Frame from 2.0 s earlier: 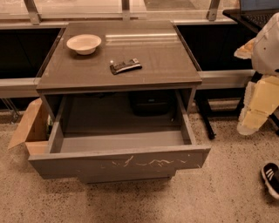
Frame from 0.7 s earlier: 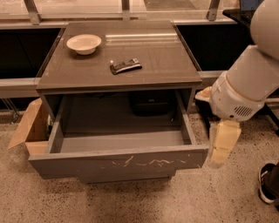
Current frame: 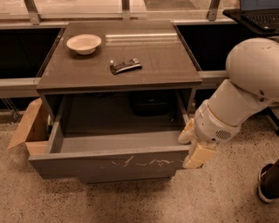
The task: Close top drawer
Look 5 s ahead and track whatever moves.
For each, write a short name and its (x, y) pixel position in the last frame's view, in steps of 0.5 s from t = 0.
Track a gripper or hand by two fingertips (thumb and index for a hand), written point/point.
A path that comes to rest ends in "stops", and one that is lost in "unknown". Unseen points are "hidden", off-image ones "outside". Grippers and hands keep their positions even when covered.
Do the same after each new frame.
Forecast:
grey scratched drawer: (120, 133) (120, 133) (120, 133) (120, 133) (120, 129) (119, 125) (119, 122) (114, 114) (99, 111) (87, 112) (81, 112)
robot gripper with yellow fingers: (179, 140)/(185, 166) (173, 154)/(177, 172) (167, 168)/(169, 178) (164, 172)/(166, 180) (162, 169)/(163, 179) (155, 165)/(155, 180) (141, 155)/(140, 188) (127, 153)/(126, 186) (115, 151)/(113, 184) (106, 156)/(106, 191) (104, 157)/(104, 193)
human hand on the left: outside outside outside outside (269, 50)/(269, 56) (266, 30)/(264, 35) (270, 25)/(264, 27) (264, 23)/(257, 26) (244, 15)/(235, 18) (228, 15)/(220, 17) (219, 12)/(211, 15)
human hand on the right: outside outside outside outside outside outside outside outside (256, 13)/(249, 13) (241, 12)/(234, 11) (230, 10)/(224, 9)

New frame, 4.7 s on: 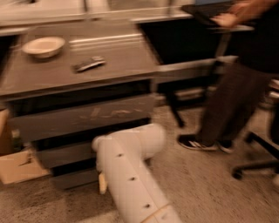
grey scratched drawer: (83, 113) (80, 112) (78, 111) stops
robot gripper with yellow fingers: (102, 158)/(103, 193) (104, 157)/(105, 193) (104, 157)/(106, 193) (103, 157)/(105, 193) (100, 158)/(103, 194) (98, 160)/(104, 198) (101, 160)/(107, 198) (108, 158)/(113, 197) (116, 154)/(120, 195) (116, 153)/(122, 194) (123, 141)/(129, 184)
human hand on the left: (223, 14)/(214, 17) (217, 11)/(209, 14) (214, 10)/(206, 13) (213, 10)/(205, 13) (214, 10)/(205, 13) (213, 11)/(205, 13) (214, 28)/(211, 33) (215, 45)/(217, 53) outside outside outside
human hand on the right: (235, 11)/(229, 10) (228, 9)/(221, 9) (224, 8)/(217, 8) (223, 8)/(217, 8) (225, 9)/(219, 9) (225, 9)/(218, 7) (227, 10)/(222, 13) (227, 12)/(224, 19) outside outside outside

